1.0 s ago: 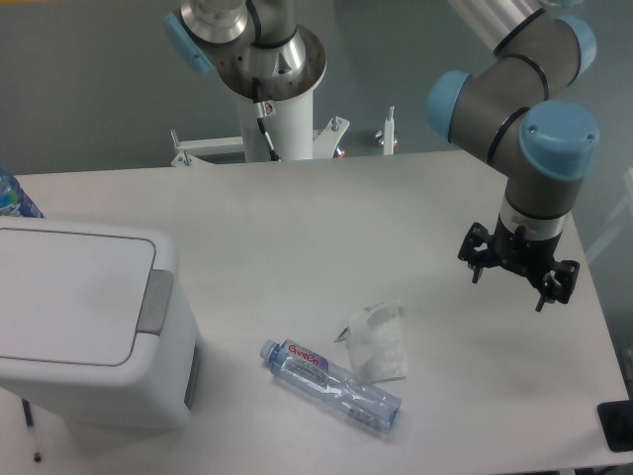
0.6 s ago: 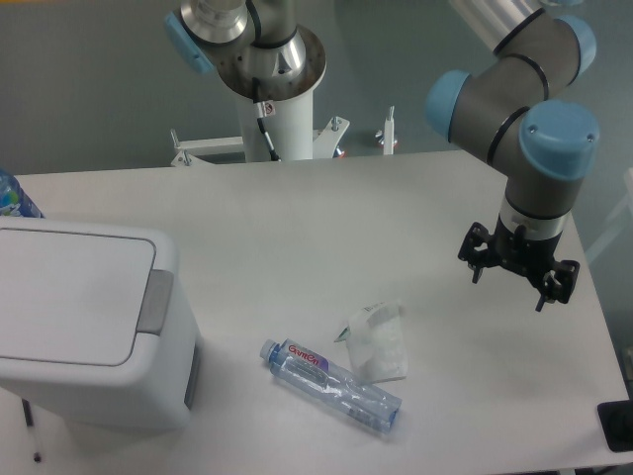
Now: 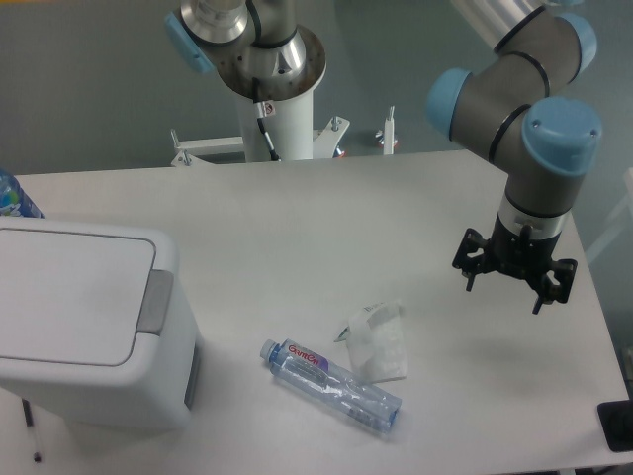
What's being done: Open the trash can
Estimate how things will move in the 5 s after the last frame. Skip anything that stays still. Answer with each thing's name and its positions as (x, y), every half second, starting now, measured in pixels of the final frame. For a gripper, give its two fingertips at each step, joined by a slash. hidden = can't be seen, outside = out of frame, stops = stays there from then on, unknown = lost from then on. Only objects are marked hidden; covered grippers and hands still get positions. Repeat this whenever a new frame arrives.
gripper: (533, 306)/(472, 286) (511, 321)/(449, 309) (512, 329)/(450, 321) (490, 338)/(430, 334) (414, 335)/(352, 330) (370, 327)/(299, 319) (313, 327)/(234, 309) (253, 313)/(173, 290) (259, 319)/(182, 297) (243, 322)/(168, 300) (245, 326)/(172, 306)

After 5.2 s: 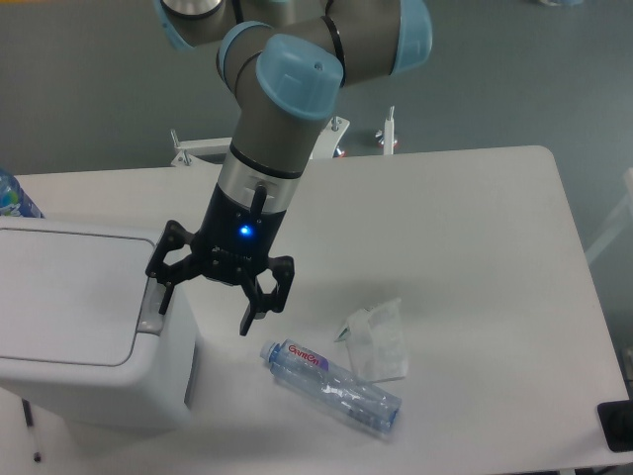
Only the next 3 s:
white trash can lid: (69, 296) (4, 213) hidden hidden hidden hidden hidden
gripper: (241, 328)/(168, 308) (237, 329)/(164, 309) (237, 326)/(163, 306) (305, 322)/(230, 310) (381, 338)/(307, 331) (449, 337)/(378, 327) (481, 326)/(416, 311)

